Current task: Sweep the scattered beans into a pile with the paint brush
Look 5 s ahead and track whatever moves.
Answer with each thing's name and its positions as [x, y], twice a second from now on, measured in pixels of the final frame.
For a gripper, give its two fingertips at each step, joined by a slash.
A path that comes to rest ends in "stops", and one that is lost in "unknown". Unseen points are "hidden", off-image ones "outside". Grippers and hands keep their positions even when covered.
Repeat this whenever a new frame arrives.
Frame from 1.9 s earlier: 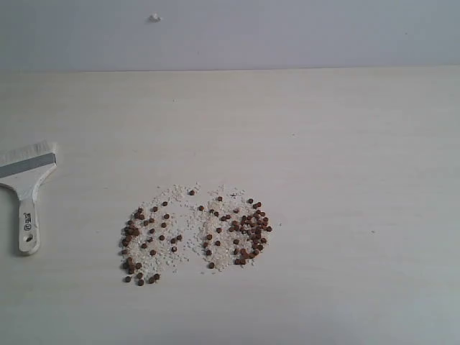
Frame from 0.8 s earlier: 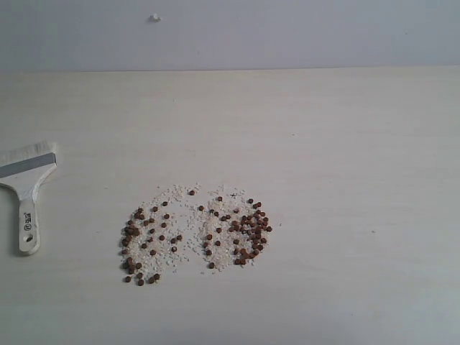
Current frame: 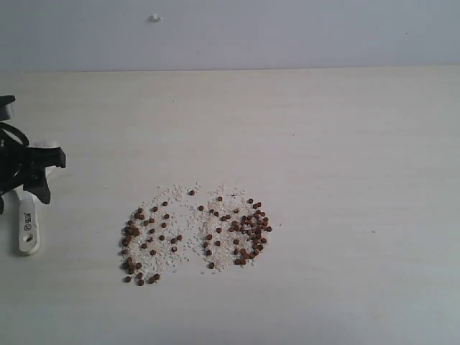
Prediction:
white paint brush: [26, 187] [26, 187] [26, 187] [26, 187] [26, 187] [28, 187] [30, 186] [20, 168] [35, 163] [69, 170] [74, 183]
robot's left gripper: [3, 206]/[48, 197] outside/[33, 191] outside/[44, 188] [12, 203]/[49, 192] [10, 206]/[47, 195] [13, 205]/[49, 195] [22, 199]/[45, 194] [2, 178]/[26, 176] [18, 160]/[42, 162] [50, 175]/[72, 180] [54, 188]/[76, 194]

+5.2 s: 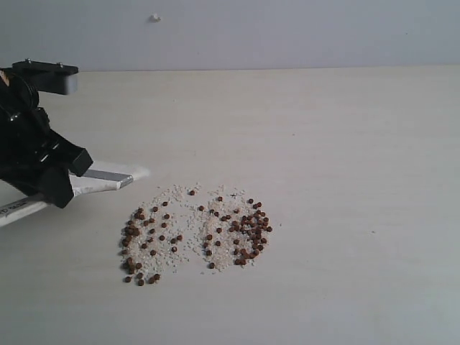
white paint brush: [73, 188] [93, 178] [109, 164] [123, 169] [131, 168] [133, 164] [135, 156] [132, 150] [130, 154] [131, 160] [137, 155]
robot's left gripper: [46, 196]/[68, 202] [76, 185]/[96, 189] [106, 162]/[126, 162] [115, 176]/[133, 177] [125, 173]/[142, 174] [126, 172]/[143, 173] [131, 164]/[148, 165] [127, 159]/[144, 160] [126, 161]/[143, 162] [125, 172]/[141, 173] [132, 165]/[148, 166]
robot's right gripper: outside [403, 243]/[428, 157] [331, 303]/[324, 177] [184, 289]/[144, 212] [94, 256]/[62, 190] [92, 216]/[73, 150] [90, 214]/[76, 153] [79, 193]/[68, 145] [77, 189]/[63, 146] [85, 198]/[65, 160] [73, 187]/[64, 171]

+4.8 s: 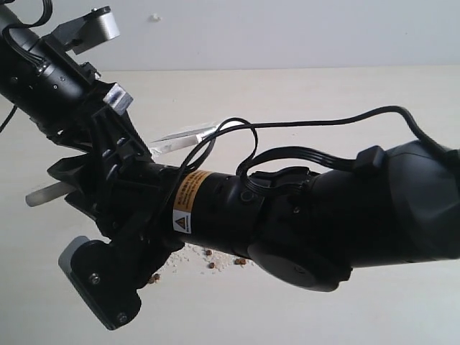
white paint brush: [134, 157] [142, 153] [151, 148] [168, 130] [306, 106] [336, 109] [331, 119] [336, 111] [338, 110] stops
robot's left gripper: [132, 165]/[148, 166] [132, 165]/[148, 166] [127, 164]/[156, 166] [100, 99]/[143, 112] [96, 90]/[98, 90] [30, 119]/[32, 120] outside outside outside stops
robot's right gripper: [74, 189]/[59, 161] [74, 188]/[66, 174] [71, 185]/[66, 176] [86, 156]/[84, 146] outside outside [263, 5]/outside [260, 16]/[268, 9] stops

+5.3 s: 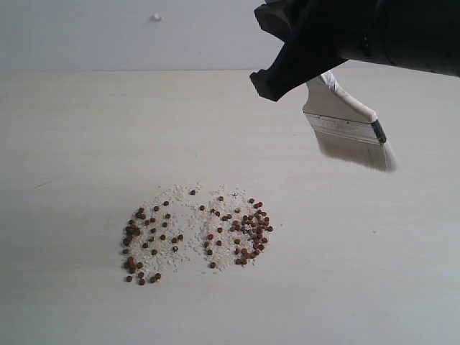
white paint brush: [340, 109] [337, 116] [333, 116] [349, 107] [323, 121] [193, 165] [106, 195] [106, 200] [120, 212] [137, 219] [166, 206]
brown beans and white grains: [194, 233] [194, 233] [194, 233] [194, 233] [194, 233] [194, 233] [194, 233] [194, 233] [196, 232] [200, 232] [208, 229]
robot's right gripper: [260, 17]/[268, 9] [253, 34]/[260, 27] [251, 39]/[258, 31] [272, 8]/[280, 3] [337, 22]/[346, 21] [191, 85]/[199, 87] [122, 91]/[130, 93] [123, 107]/[132, 109] [119, 129]/[128, 129] [140, 133]/[149, 133] [172, 116]/[180, 116]

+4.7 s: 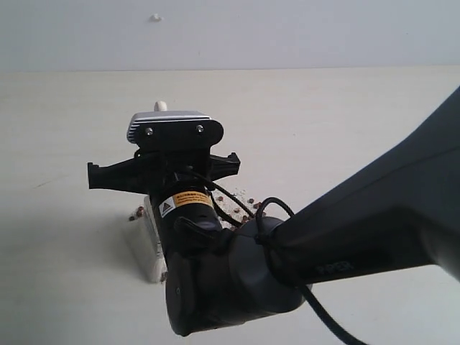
white paint brush: [149, 214] [169, 195] [161, 166] [167, 171] [174, 176] [145, 193] [129, 244] [148, 238] [175, 217] [184, 192] [148, 193]
brown beans and white grains: [203, 231] [210, 229] [210, 229] [213, 229] [215, 229] [217, 229] [217, 229] [219, 228] [221, 227] stops
robot's right gripper: [151, 128]/[160, 127] [173, 113]/[182, 113] [142, 78]/[152, 79] [122, 111]/[130, 112] [178, 108]/[186, 110] [150, 97]/[158, 97] [80, 159]/[89, 154] [155, 156]/[163, 154] [189, 125]/[197, 123] [164, 98]/[172, 98] [153, 102]/[161, 103]

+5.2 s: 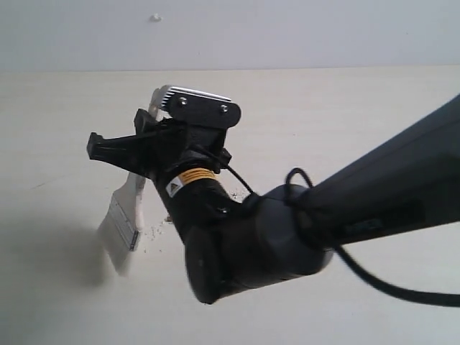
white paint brush: [129, 201] hidden [160, 151] hidden hidden hidden hidden [177, 166] [187, 167] hidden [219, 90]
brown beans and white grains: [224, 226] [228, 225] hidden hidden hidden [233, 224] stops
robot's right gripper: [142, 115]/[150, 116] [170, 103]/[178, 104] [200, 98]/[208, 99] [184, 90]/[191, 92] [199, 94]/[206, 95] [216, 84]/[223, 85] [176, 55]/[185, 57] [200, 87]/[207, 89] [225, 92]/[232, 95] [222, 80]/[230, 82] [155, 20]/[163, 15]

